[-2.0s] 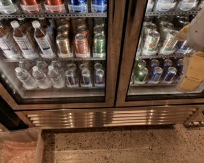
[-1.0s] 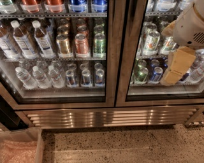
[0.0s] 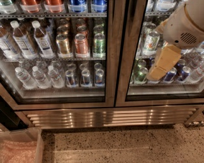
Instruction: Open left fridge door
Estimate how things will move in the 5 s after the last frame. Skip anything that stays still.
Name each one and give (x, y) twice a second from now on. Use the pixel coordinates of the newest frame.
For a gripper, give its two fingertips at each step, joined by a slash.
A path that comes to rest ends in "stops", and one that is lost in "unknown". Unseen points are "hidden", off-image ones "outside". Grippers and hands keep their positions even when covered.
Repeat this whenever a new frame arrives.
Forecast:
robot gripper with yellow fingers: (156, 30)/(149, 78) (148, 27)/(139, 72) (140, 23)/(129, 67) (132, 20)/(121, 62) (125, 17)/(114, 60) (124, 11)/(111, 56) (124, 11)/(111, 56) (123, 11)/(109, 54) (122, 13)/(108, 54) (122, 14)/(107, 53) (122, 15)/(107, 44)

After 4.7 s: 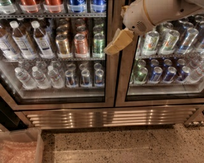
robot gripper with yellow fingers: (122, 14)/(106, 52) (122, 16)/(108, 40) (122, 17)/(109, 33) (122, 17)/(109, 33) (122, 15)/(110, 32) (122, 14)/(111, 31) (122, 12)/(112, 30) (122, 12)/(112, 28) (122, 11)/(112, 28) stops

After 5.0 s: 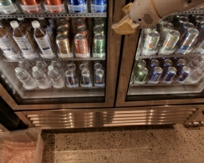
steel-framed glass fridge door: (61, 53) (61, 53) (61, 53) (61, 53) (61, 53) (61, 54) (61, 55) (61, 55) (61, 57) (61, 58) (61, 59)
robot gripper with yellow fingers: (123, 11)/(113, 26) (123, 11)/(113, 26) (123, 10)/(113, 26) (123, 10)/(113, 25) (123, 9)/(113, 25) (123, 10)/(113, 24) (123, 10)/(113, 24) (122, 11)/(112, 26) (122, 17)/(112, 31) (122, 20)/(113, 34) (122, 22)/(113, 36)

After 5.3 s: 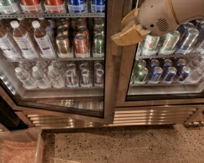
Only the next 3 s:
steel-framed glass fridge door: (61, 60) (61, 60) (60, 61) (60, 62) (60, 62) (59, 63) (58, 66)
robot gripper with yellow fingers: (121, 24)/(113, 38) (121, 25)/(112, 38) (118, 35)/(115, 44) (122, 40)/(119, 59) (144, 39)/(136, 84) (162, 42)/(151, 97) (168, 49)/(157, 87)

